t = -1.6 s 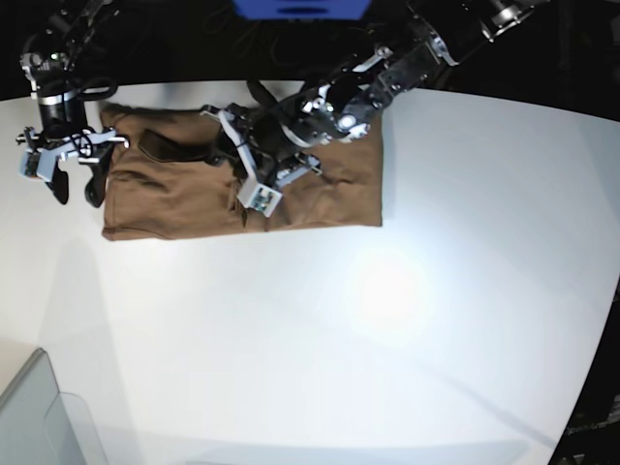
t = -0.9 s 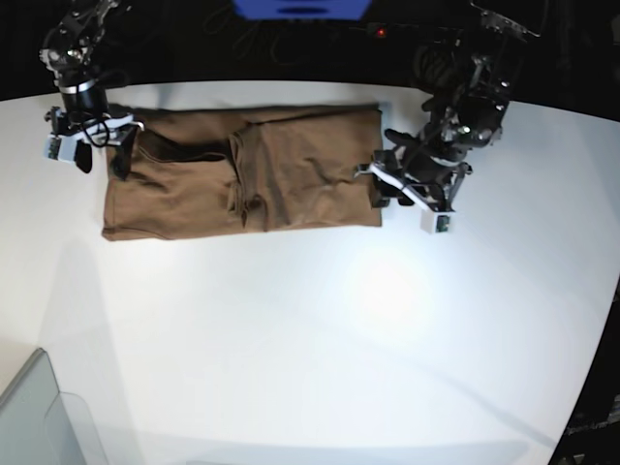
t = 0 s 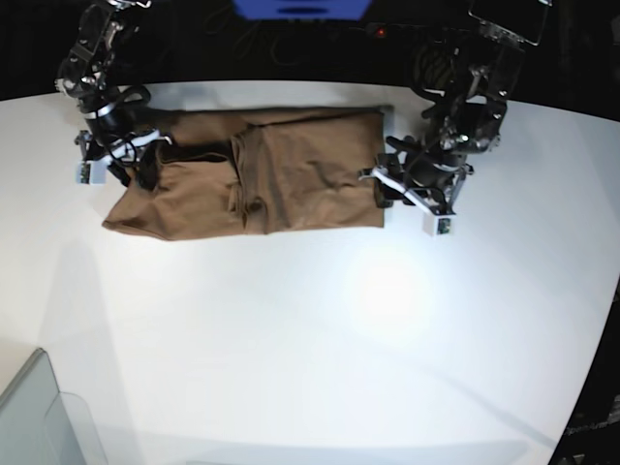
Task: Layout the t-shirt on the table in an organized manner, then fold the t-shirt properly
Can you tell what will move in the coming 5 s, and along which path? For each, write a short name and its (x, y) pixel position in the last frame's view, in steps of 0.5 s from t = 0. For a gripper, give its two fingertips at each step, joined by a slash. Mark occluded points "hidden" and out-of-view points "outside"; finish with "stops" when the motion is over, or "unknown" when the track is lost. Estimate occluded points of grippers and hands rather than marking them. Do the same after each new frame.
brown t-shirt: (250, 171) (259, 173) (269, 175) (279, 176) (294, 179) (303, 180) (307, 178) (307, 175) (309, 173) stops
robot's left gripper: (399, 202)/(377, 202) (401, 208)/(377, 207) (425, 188)/(403, 190) (409, 188)/(409, 188) (390, 199)/(390, 200) (416, 178)/(415, 178) (465, 155)/(465, 155) stops
robot's right gripper: (153, 180)/(139, 179) (135, 195)/(131, 195) (168, 200)/(164, 201) (226, 197)/(221, 199) (314, 187)/(310, 190) (321, 185)/(317, 188) (357, 181)/(354, 184) (374, 164)/(351, 190) (319, 160)/(292, 187) (307, 153)/(279, 179) (378, 100)/(357, 130)

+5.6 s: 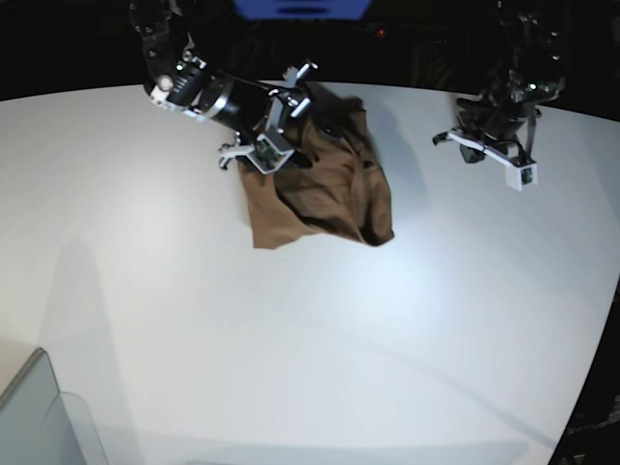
brown t-shirt: (313, 173) (316, 172) (319, 171) (321, 171) (316, 171) (303, 171) (290, 177) (281, 178) (254, 178) (250, 183) (251, 187)
robot's left gripper: (465, 159)/(464, 159) (464, 159)/(464, 159) (441, 178)/(440, 178) (432, 184)/(408, 183) (387, 185)/(348, 182) (348, 187)/(324, 186) (316, 188)/(312, 186) (306, 238)/(303, 234) (262, 213)/(262, 208) (245, 228)/(248, 214) (227, 288)/(238, 246)
robot's right gripper: (336, 132)/(311, 158) (370, 102)/(349, 130) (349, 138)/(324, 167) (275, 181)/(243, 204) (273, 180)/(238, 205) (275, 178)/(240, 203) (231, 182)/(195, 201) (130, 187)/(93, 193) (90, 165)/(55, 161) (94, 151)/(59, 147) (95, 151)/(61, 147)

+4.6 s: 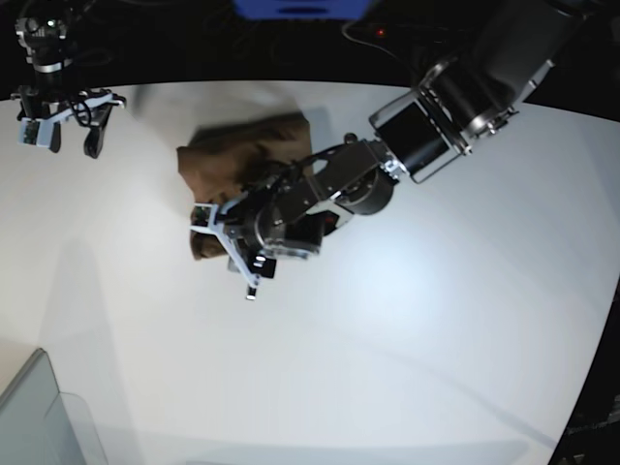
brown t-shirt: (250, 184) (251, 188) (254, 191) (261, 189) (261, 189) (262, 190) (262, 190) (262, 190) (262, 191) (260, 192) (257, 194)
robot's left gripper: (243, 242)/(249, 214) (236, 310)/(245, 267) (441, 273)/(412, 239) (549, 189)/(511, 173) (534, 182)/(495, 167) (531, 181)/(492, 167) (423, 243)/(384, 220) (374, 240)/(329, 210) (340, 233)/(299, 207) (322, 226)/(304, 215) (315, 258)/(311, 255)
robot's right gripper: (95, 151)/(61, 146) (96, 153)/(62, 148) (154, 180)/(121, 180) (202, 162)/(168, 167) (173, 173)/(162, 175) (249, 156)/(248, 156) (246, 150)/(245, 150) stops

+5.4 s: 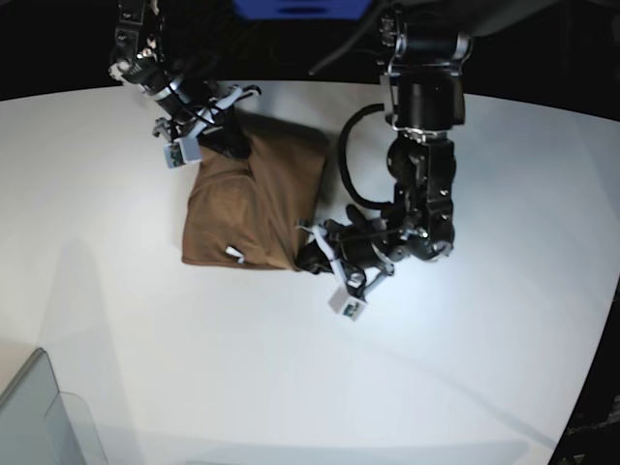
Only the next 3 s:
robot's left gripper: (305, 262)/(302, 260) (304, 275)/(301, 274) (357, 282)/(318, 268) (501, 245)/(448, 238) (568, 164)/(516, 157) (552, 83)/(541, 82) (452, 31)/(452, 31)
robot's right gripper: (243, 149)/(242, 149) (245, 151)/(245, 152) (245, 154)/(244, 154) (236, 161)/(236, 162) (194, 163)/(193, 163) (85, 101)/(84, 101) (111, 30)/(111, 29)

